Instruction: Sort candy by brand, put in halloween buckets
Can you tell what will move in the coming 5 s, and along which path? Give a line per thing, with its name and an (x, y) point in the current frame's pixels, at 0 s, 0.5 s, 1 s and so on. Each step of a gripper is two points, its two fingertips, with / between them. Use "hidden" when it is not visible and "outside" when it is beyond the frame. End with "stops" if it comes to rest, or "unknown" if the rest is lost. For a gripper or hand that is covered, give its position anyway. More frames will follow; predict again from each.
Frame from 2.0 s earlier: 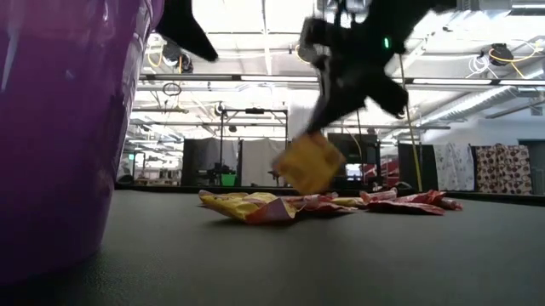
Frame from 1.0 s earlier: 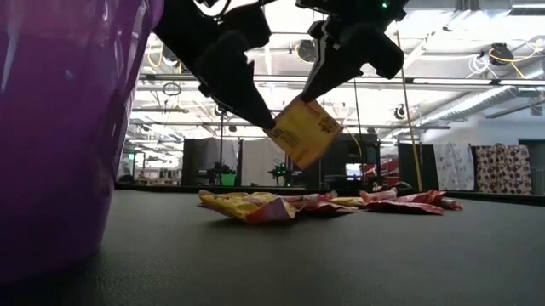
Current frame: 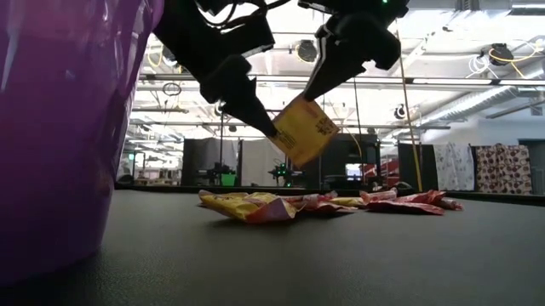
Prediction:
yellow candy packet: (301, 130) (290, 89) (279, 49) (281, 37) (287, 36) (312, 23) (341, 7) (367, 6) (392, 9) (417, 11) (430, 2)
left gripper: (273, 137)/(277, 133) (262, 100)/(266, 96) (251, 63)/(254, 58) (251, 53)/(255, 47) (248, 46)/(252, 41) (234, 45)/(238, 40) (218, 44)/(222, 40) (212, 47)/(216, 43) (209, 51)/(213, 47) stops
right gripper: (308, 101)/(304, 97) (293, 62)/(290, 57) (277, 22)/(276, 17) (272, 21)/(271, 15) (278, 23)/(278, 18) outside outside outside outside (405, 8)/(404, 3) outside

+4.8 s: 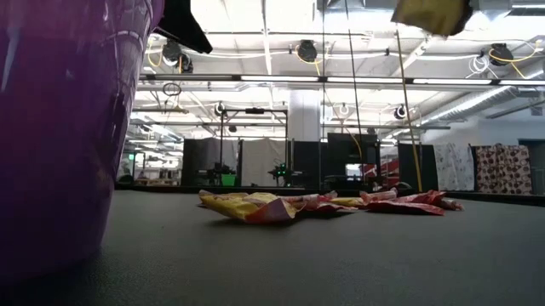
left gripper: (209, 53)/(212, 48) (209, 52)/(213, 47) (209, 51)/(214, 47) (210, 50)/(216, 44) (211, 47)/(220, 39) (218, 38)/(229, 27) (223, 32)/(232, 23) (223, 38)/(231, 30) (223, 46)/(232, 40) (223, 53)/(232, 48) (221, 54)/(230, 49)
right gripper: outside outside outside outside outside (404, 14)/(401, 10) (369, 74)/(363, 70) (320, 139)/(313, 134) (286, 163)/(281, 156) (260, 185)/(254, 177) (250, 197)/(243, 188)

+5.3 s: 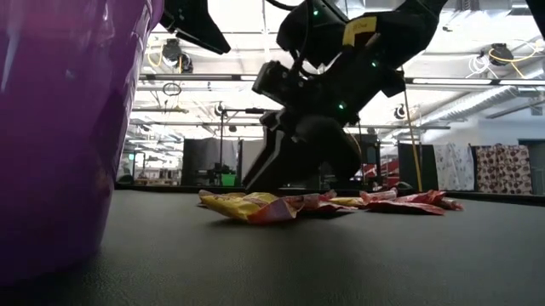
red Skittles packet: hidden hidden hidden (242, 155) (258, 141) (258, 141) (257, 140) (255, 140) hidden hidden hidden
left gripper: (221, 54)/(230, 49) (222, 55)/(231, 51) (223, 55)/(232, 51) (237, 91)/(241, 86) (238, 95)/(243, 89) (249, 111)/(253, 106) (253, 121)/(256, 116) (252, 122)/(255, 118) outside outside outside
right gripper: (245, 196)/(242, 184) (245, 198)/(240, 192) (245, 195)/(242, 191) (254, 129)/(250, 126) (267, 116)/(263, 112) (266, 115)/(262, 111) (266, 114)/(263, 110) (275, 111)/(271, 106) (302, 108)/(299, 103) (330, 104)/(326, 100) (353, 102)/(348, 98)

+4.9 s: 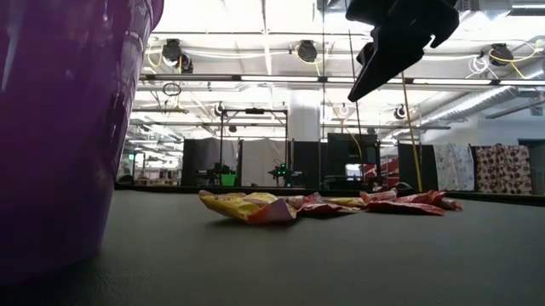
right gripper: (353, 102)/(348, 98) (353, 102)/(348, 98) (353, 102)/(348, 98) (353, 102)/(348, 98) (353, 102)/(348, 98) (361, 107)/(356, 104) (361, 109)/(357, 105) (357, 97)/(352, 92) (347, 92)/(343, 87) (324, 118)/(319, 114) (308, 151)/(302, 147)

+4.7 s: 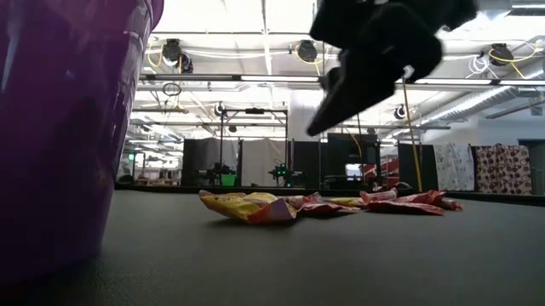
thin pink candy roll: (287, 201) (287, 202) (287, 203) (287, 203) (284, 203) (281, 203) (271, 178) (286, 60) (290, 52) stops
left gripper: outside outside outside (205, 48)/(209, 43) (207, 46)/(211, 41) (208, 44)/(213, 39) (208, 43)/(212, 37) (227, 36)/(229, 23) (263, 45)/(269, 30) (269, 50)/(275, 37) (275, 54)/(280, 44)
right gripper: (312, 135)/(307, 131) (306, 162)/(299, 157) (299, 188)/(291, 183) (295, 209)/(285, 204) (295, 210)/(287, 205) (295, 210)/(288, 205) (295, 183)/(290, 178) (310, 70)/(305, 65) (315, 62)/(311, 55) stops

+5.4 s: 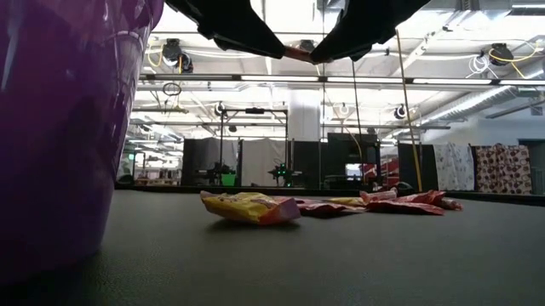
thin pink candy roll: (291, 53) (292, 53) (277, 59) (211, 13) (185, 6) hidden hidden (183, 10) hidden hidden hidden
left gripper: (280, 58)/(284, 49) (280, 58)/(284, 50) (261, 59)/(266, 53) (198, 15)/(203, 9) (176, 12)/(177, 5) outside (174, 5)/(176, 1) (174, 15)/(173, 5) outside outside outside
right gripper: (315, 63)/(311, 55) (315, 64)/(311, 56) (334, 75)/(335, 59) (355, 106)/(350, 102) (351, 107)/(347, 102) (347, 102)/(342, 97) stops

